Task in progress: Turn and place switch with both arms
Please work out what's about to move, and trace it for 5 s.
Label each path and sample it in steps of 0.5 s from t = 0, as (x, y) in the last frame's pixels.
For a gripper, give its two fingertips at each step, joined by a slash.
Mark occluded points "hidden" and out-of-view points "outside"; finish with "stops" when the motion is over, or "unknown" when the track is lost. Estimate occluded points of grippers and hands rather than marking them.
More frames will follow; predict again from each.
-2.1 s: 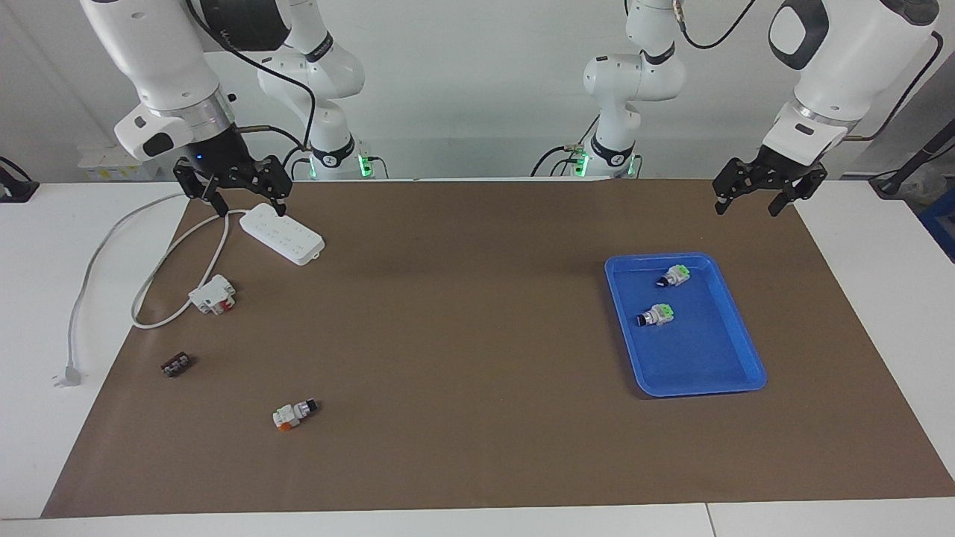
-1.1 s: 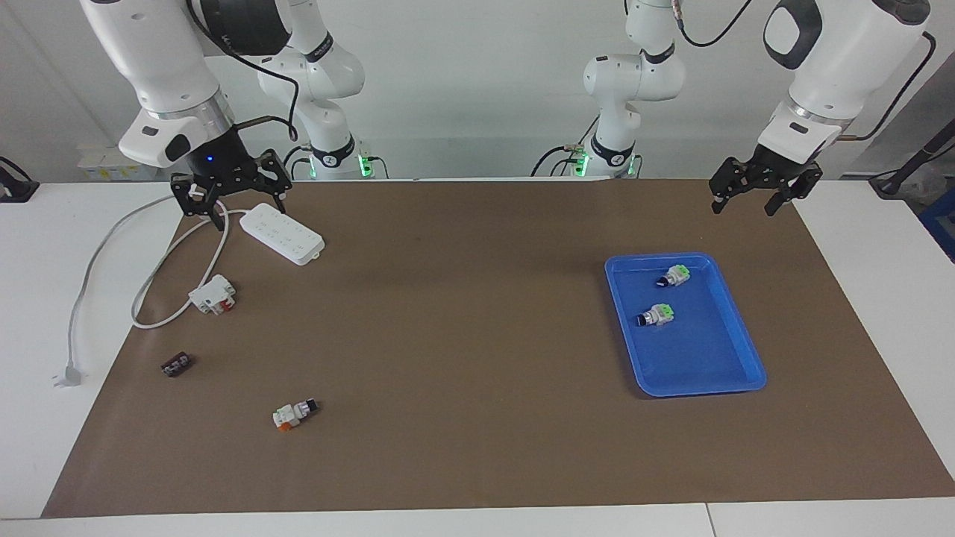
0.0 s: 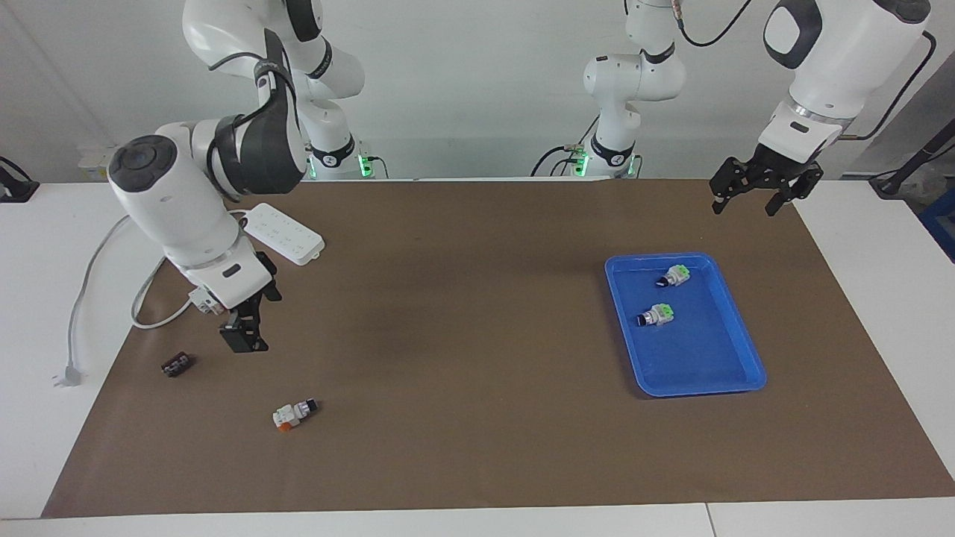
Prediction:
white selector switch with orange base: (294, 415) (294, 415) (294, 415) (294, 415) (295, 414) (294, 407) (316, 359) (361, 290) (400, 251) (428, 232) (447, 223)
robot's left gripper: (719, 210)/(769, 211) (717, 211)/(768, 212) (713, 211)/(764, 213) (715, 211)/(765, 213) (716, 211)/(767, 213) (715, 210)/(765, 211) (714, 209)/(763, 211) (663, 208)/(706, 215) (576, 195)/(606, 201) (539, 186)/(554, 190) (484, 183)/(492, 185)
robot's right gripper: (258, 343)/(273, 297) (278, 391)/(276, 346) (283, 424)/(272, 382) (283, 439)/(269, 400) (297, 438)/(282, 402) (290, 427)/(286, 414) (311, 377)/(308, 363) (342, 309)/(340, 295) (400, 262)/(398, 249) (422, 251)/(420, 238) (447, 240)/(445, 227)

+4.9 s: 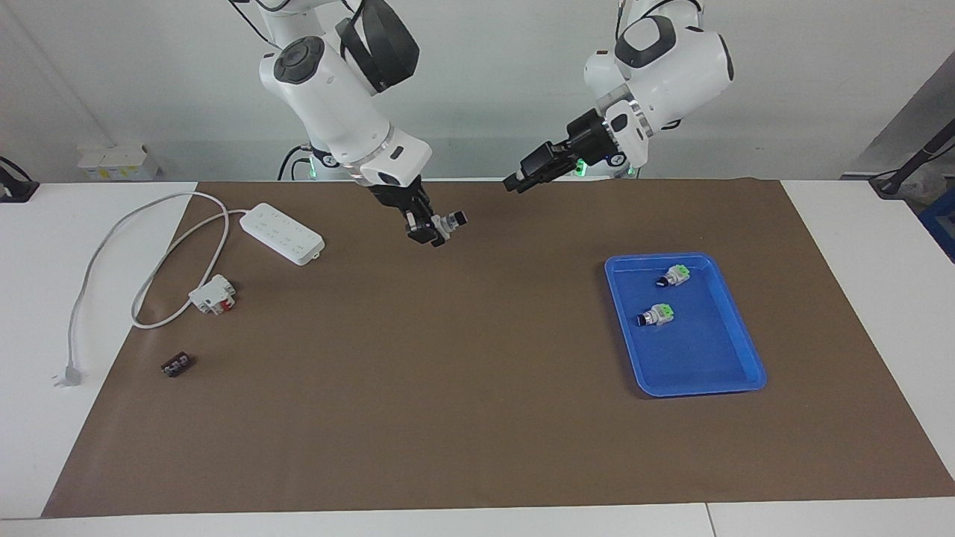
robot's left gripper: (497, 185)/(506, 187) (485, 187)/(490, 188) (477, 197)/(481, 197) (475, 196)/(478, 196) (467, 196)/(470, 196) (465, 196)/(468, 197) (462, 199)/(466, 199) (461, 200)/(464, 201) (464, 204)/(467, 204) (471, 210)/(473, 210) (470, 211)/(471, 211)

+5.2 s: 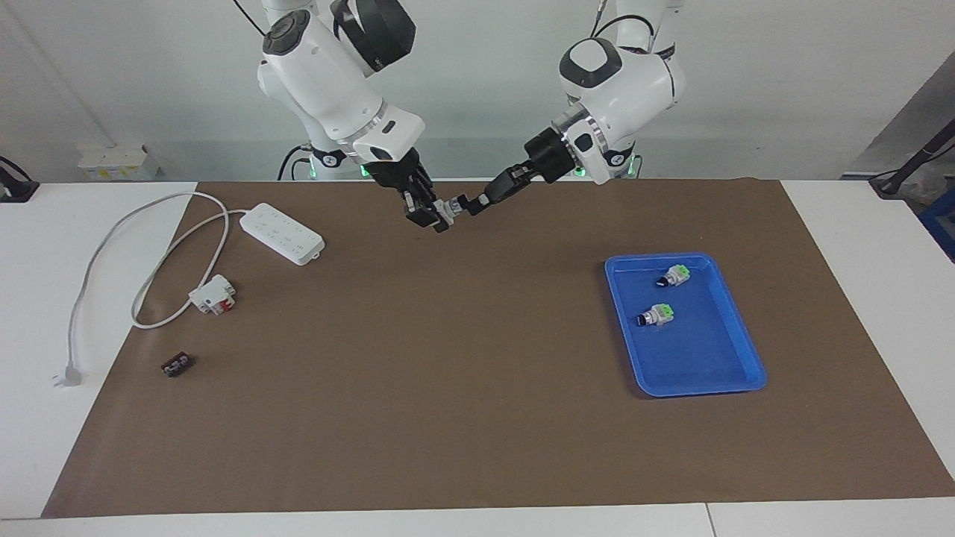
white selector switch with orange base: (448, 209) (445, 208) (444, 209) (443, 210) (443, 212) (443, 213) (449, 220) (464, 235) (521, 265) (608, 277) (666, 273)
robot's left gripper: (469, 211)/(470, 211) (467, 210)/(467, 210) (466, 210)/(465, 208) (465, 211)/(463, 207) (465, 212)/(463, 208) (465, 212)/(463, 208) (472, 218)/(470, 215) (494, 236)/(491, 232) (554, 265)/(553, 263) (622, 272)/(623, 270) (679, 269)/(681, 267)
robot's right gripper: (443, 229)/(441, 217) (441, 228)/(439, 217) (439, 229)/(437, 217) (437, 230)/(436, 218) (438, 233)/(436, 221) (438, 233)/(437, 221) (442, 236)/(437, 204) (424, 239)/(426, 204) (353, 259)/(379, 224) (274, 265)/(330, 247) (224, 247)/(281, 248)

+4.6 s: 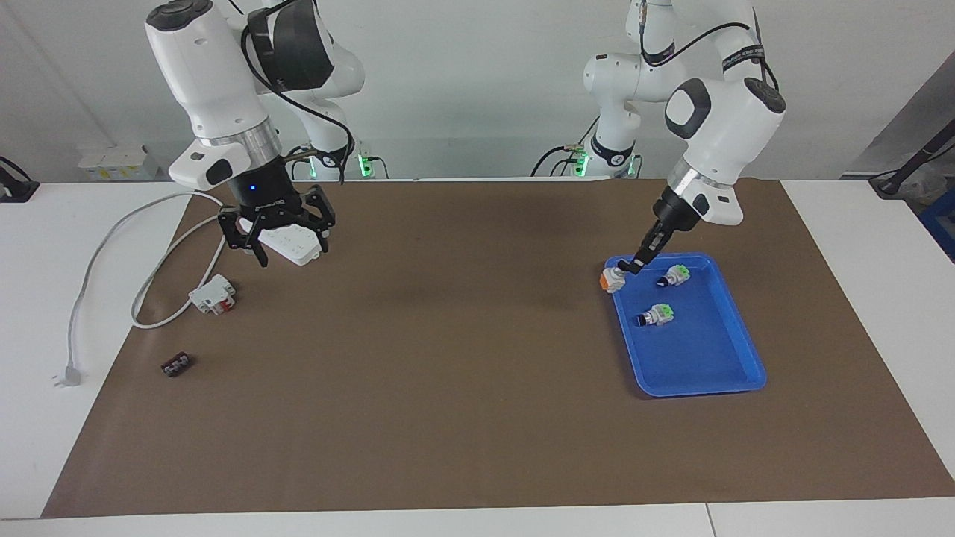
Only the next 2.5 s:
white selector switch with orange base: (615, 276) (674, 273) (700, 304) (710, 312) stops
robot's left gripper: (631, 272)/(632, 270) (685, 268)/(688, 267) (703, 266)/(714, 263) (710, 237)/(736, 230) (713, 202)/(752, 198) (701, 195)/(750, 193)
robot's right gripper: (269, 263)/(325, 249) (216, 243)/(274, 244) (197, 216)/(254, 221) (220, 206)/(275, 211) (219, 200)/(273, 206) (221, 202)/(276, 203)

